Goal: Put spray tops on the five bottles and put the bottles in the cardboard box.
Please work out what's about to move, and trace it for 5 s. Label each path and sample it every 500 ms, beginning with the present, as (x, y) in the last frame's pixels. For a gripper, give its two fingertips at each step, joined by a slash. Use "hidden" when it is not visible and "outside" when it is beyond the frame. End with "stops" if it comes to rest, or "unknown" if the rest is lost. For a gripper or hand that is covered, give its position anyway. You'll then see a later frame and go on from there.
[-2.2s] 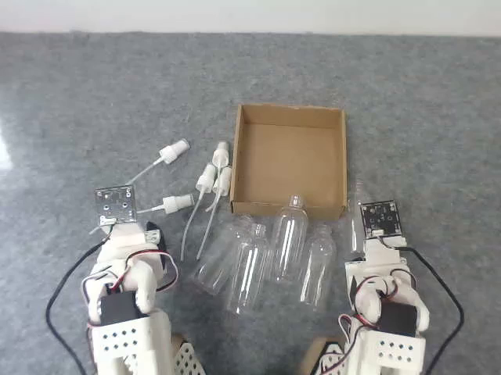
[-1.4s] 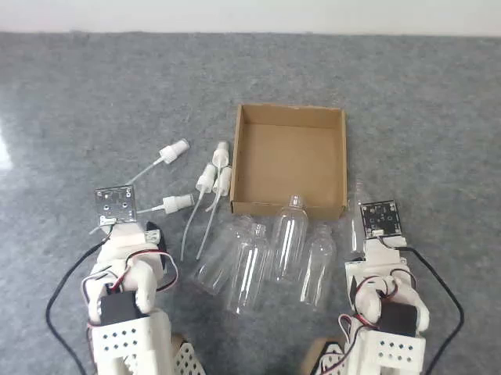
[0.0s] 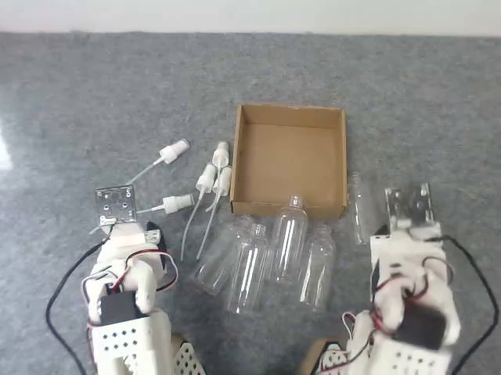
clear plastic bottle: (363, 210) (363, 211) (371, 215) (402, 222) (408, 234) (407, 234) (408, 234) (408, 234) (408, 234) hidden hidden
left gripper: (141, 223)/(149, 221) (141, 223)/(149, 221) (141, 225)/(149, 223) (140, 226)/(148, 226) (129, 194)/(140, 197) (136, 147)/(151, 154) (145, 128)/(161, 139) (165, 138)/(179, 150) (149, 133)/(160, 142) (152, 168)/(163, 175) (154, 202)/(165, 207)
right gripper: (384, 226)/(394, 225) (352, 201)/(378, 193) (356, 223)/(386, 213) (385, 241)/(417, 230) (393, 252)/(424, 236) (394, 253)/(424, 234) (394, 253)/(424, 234) (394, 253)/(424, 234) (393, 252)/(424, 233) (391, 247)/(422, 229) (388, 242)/(419, 224)

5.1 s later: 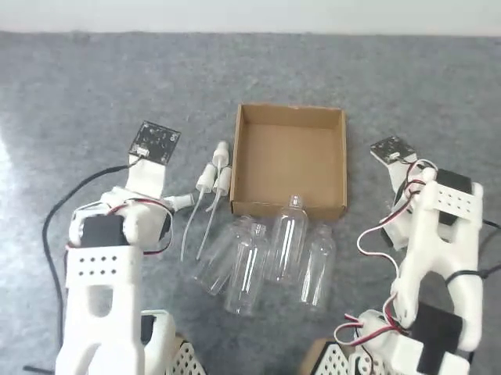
clear plastic bottle: hidden hidden hidden hidden hidden hidden (407, 197) (272, 191) (228, 229) (226, 232) (229, 229)
white spray top: hidden hidden hidden hidden hidden hidden hidden (144, 120) (154, 118) (163, 120) (166, 121)
left gripper: (155, 209)/(166, 213) (155, 213)/(166, 217) (155, 215)/(166, 219) (156, 216)/(167, 220) (156, 216)/(167, 220) (156, 214)/(167, 218) (150, 182)/(164, 184) (125, 88)/(149, 83) (122, 78)/(145, 68) (135, 81)/(157, 72) (137, 82)/(160, 73)
right gripper: (387, 241)/(419, 223) (385, 240)/(418, 226) (400, 247)/(432, 235) (422, 253)/(453, 244) (421, 240)/(453, 233) (418, 230)/(449, 224) (393, 194)/(422, 185) (254, 197)/(282, 176) (207, 228)/(233, 203) (206, 227)/(234, 202) (209, 223)/(236, 199)

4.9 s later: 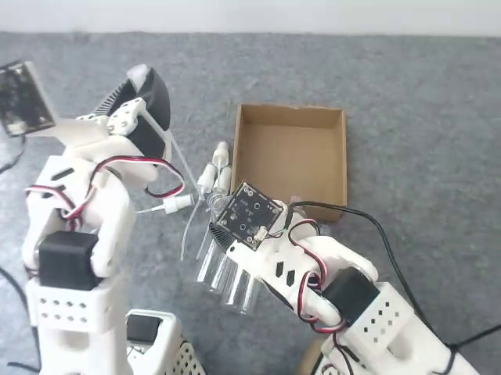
clear plastic bottle: (229, 229) (229, 229) (244, 211) (256, 206) (261, 201) (268, 185) (265, 162) (251, 149) (253, 145) (258, 135) (264, 123)
white spray top: (160, 117) (192, 134) (223, 159) (237, 169) (240, 165) (252, 149) (253, 121) (243, 99) (251, 98) (258, 94) (265, 90)
left gripper: (129, 78)/(152, 68) (170, 99)/(192, 92) (205, 129)/(226, 129) (219, 148)/(241, 152) (213, 150)/(242, 155) (190, 151)/(228, 155) (181, 169)/(228, 181) (202, 182)/(251, 203) (198, 179)/(236, 190) (180, 173)/(203, 178) (159, 166)/(165, 167)
right gripper: (209, 223)/(236, 199) (209, 223)/(236, 199) (221, 207)/(249, 184) (232, 204)/(257, 176) (234, 197)/(260, 167) (240, 174)/(269, 150) (236, 140)/(270, 126) (227, 118)/(261, 107) (233, 115)/(269, 104) (241, 108)/(274, 99) (250, 100)/(279, 94)

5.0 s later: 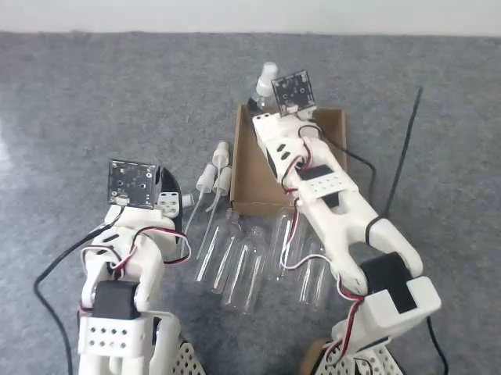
clear plastic bottle: (264, 123) (263, 123) (262, 125) (262, 126) (268, 130) (267, 129) hidden (268, 132) stops
white spray top: (265, 90) (264, 91) (262, 93) (261, 93) (270, 108) (266, 102) hidden (268, 108) stops
right gripper: (250, 100)/(279, 94) (249, 101)/(278, 95) (248, 103)/(277, 98) (244, 105)/(279, 98) (245, 109)/(283, 102) (245, 104)/(283, 97) (249, 106)/(287, 97) (265, 145)/(303, 132) (290, 218)/(326, 205) (300, 250)/(334, 240) (307, 260)/(340, 253)

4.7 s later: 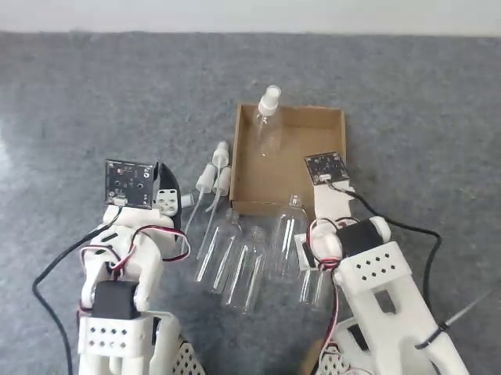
clear plastic bottle: (318, 268) (330, 273) (380, 266) (431, 252) hidden hidden hidden hidden hidden hidden hidden
white spray top: (158, 209) (158, 209) (158, 209) (158, 209) (158, 209) (155, 218) (139, 259) (127, 287) (127, 287) (131, 266) (131, 254)
left gripper: (157, 162)/(163, 162) (157, 162)/(163, 162) (156, 163)/(162, 163) (156, 170)/(163, 171) (165, 185)/(175, 192) (168, 188)/(178, 200) (172, 191)/(179, 197) (114, 223)/(123, 232) (124, 275)/(132, 287) (124, 280)/(132, 290) (138, 239)/(146, 246)
right gripper: (301, 255)/(335, 245) (310, 264)/(343, 258) (364, 253)/(397, 256) (425, 233)/(454, 238) (448, 239)/(473, 222) (448, 238)/(474, 220) (447, 237)/(474, 221) (452, 225)/(481, 217) stops

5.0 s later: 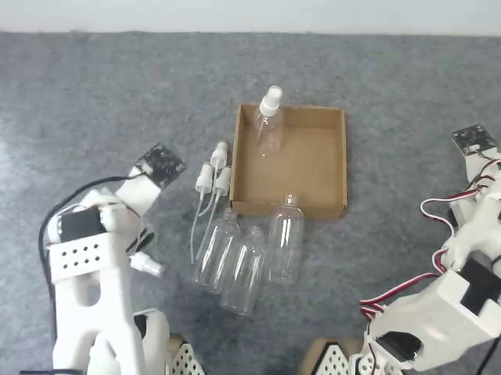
white spray top: (131, 255) (131, 255) (130, 257) (125, 266) (125, 266) hidden hidden (117, 250) hidden hidden (166, 214)
left gripper: (139, 236)/(148, 242) (134, 248)/(144, 262) (131, 258)/(142, 278) (147, 241)/(162, 261) (149, 247)/(160, 265) (146, 254)/(155, 270) (139, 242)/(150, 259) (135, 234)/(148, 252) (133, 221)/(144, 236) (148, 191)/(162, 197) (163, 177)/(180, 177)

